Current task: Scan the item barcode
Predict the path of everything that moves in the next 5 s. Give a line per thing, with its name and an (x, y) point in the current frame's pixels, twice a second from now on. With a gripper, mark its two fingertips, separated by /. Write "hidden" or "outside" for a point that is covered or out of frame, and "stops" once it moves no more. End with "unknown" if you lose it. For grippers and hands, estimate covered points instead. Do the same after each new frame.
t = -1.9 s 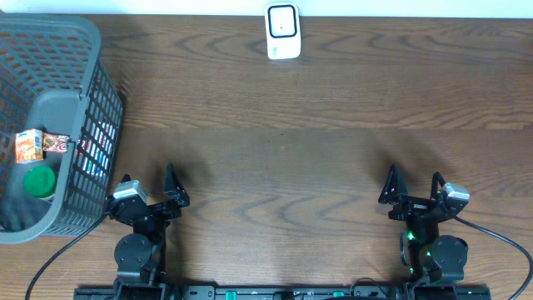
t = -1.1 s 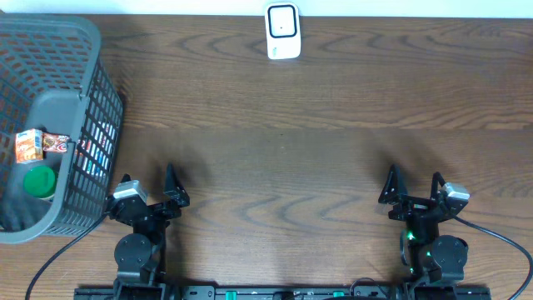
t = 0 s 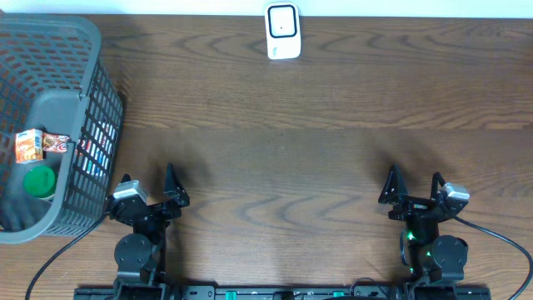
robot's left gripper: (129, 175)/(169, 165) (129, 175)/(169, 165) (150, 172)/(191, 172) (146, 127)/(194, 128) (62, 78)/(110, 53) outside outside/(21, 133) (24, 188)/(46, 151) (27, 195)/(50, 159) (33, 198)/(56, 163) (28, 187)/(50, 150)

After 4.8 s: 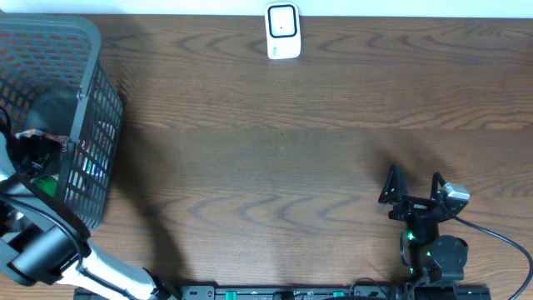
white jar with green lid: (45, 185) (60, 181) (70, 178) hidden hidden (112, 73) (188, 97) (255, 118) (265, 137) (265, 142) (265, 142)
white Panadol box: (96, 150) (96, 150) (96, 150) (96, 150) (88, 140) (82, 134) stops
robot's left gripper: (34, 196)/(56, 160) (34, 176)/(58, 139) (55, 196)/(75, 158) (75, 204)/(92, 172) (59, 186)/(72, 160) (11, 111)/(24, 76) (204, 103)/(233, 91) (239, 129)/(265, 125) (253, 144)/(277, 141) (247, 146)/(282, 143) (207, 86)/(250, 73)

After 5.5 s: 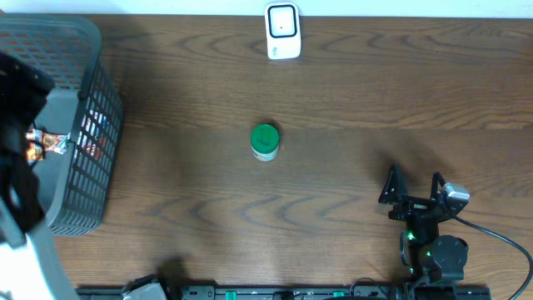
white Panadol box: (82, 134) (82, 134) (82, 134) (82, 134) (77, 132) (67, 127) (101, 103) (136, 79) (255, 99) (319, 133) (331, 157)
robot's left gripper: outside/(10, 61) (32, 129)/(48, 90) (57, 161)/(72, 125) (69, 168)/(83, 132) (81, 152)/(87, 131) (47, 128)/(48, 121) (7, 104)/(7, 100) (95, 85)/(96, 83) (251, 99)/(253, 98) (318, 127)/(320, 127) (330, 151)/(341, 152)

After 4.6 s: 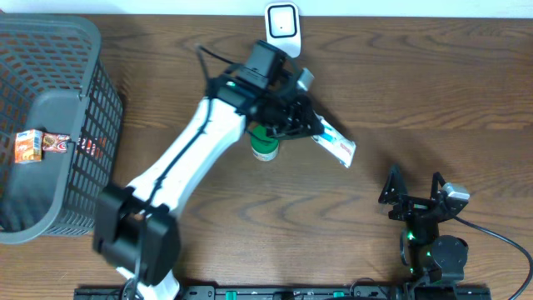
white Panadol box: (328, 140) (331, 161) (324, 162) stops
small orange packet: (29, 146) (29, 146) (29, 146) hidden (29, 146) (29, 146) hidden hidden hidden hidden (152, 78)
robot's left gripper: (324, 133)/(326, 132) (322, 147)/(343, 149) (301, 84)/(334, 93) (102, 57)/(150, 45) outside/(9, 87) (19, 153)/(23, 115) (31, 159)/(28, 126) (31, 164)/(26, 133) (34, 160)/(33, 141) outside (167, 79)/(172, 72)

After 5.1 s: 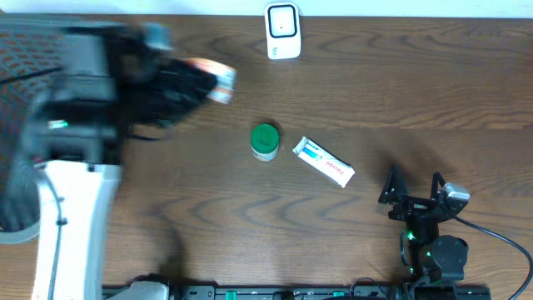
small orange packet: (209, 80) (333, 131) (378, 160) (394, 169) (396, 168) (395, 165) stops
red chocolate bar: hidden (72, 152) (72, 152) (72, 152) (72, 152) (72, 152) (72, 152) (72, 152) (36, 92) (105, 107) (202, 144)
robot's left gripper: (220, 89)/(226, 85) (347, 139)/(355, 140) (365, 147)/(395, 149) (302, 112)/(334, 108) (33, 56)/(81, 29) (27, 123)/(42, 85) (78, 154)/(78, 122) (84, 148)/(84, 147) outside (194, 104)/(195, 103) (220, 143)/(222, 141)

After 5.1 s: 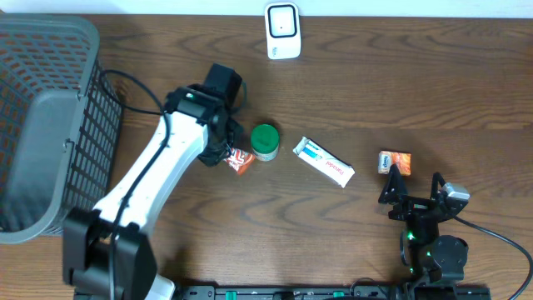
red chocolate bar: (222, 151) (226, 167) stops
robot's left gripper: (221, 148)/(223, 147) (227, 170)/(230, 168) (210, 177)/(235, 153) (50, 40)/(97, 8) outside outside outside/(1, 288) outside/(25, 256) outside/(27, 247) outside/(45, 240) outside/(58, 238)
robot's right gripper: (395, 165)/(434, 173) (395, 165)/(434, 173) (395, 165)/(434, 173) (395, 165)/(434, 173) (412, 161)/(453, 174) (369, 166)/(409, 159) (266, 107)/(308, 89) (250, 110)/(292, 112) (240, 100)/(283, 102) (243, 122)/(282, 115) (247, 134)/(284, 129)

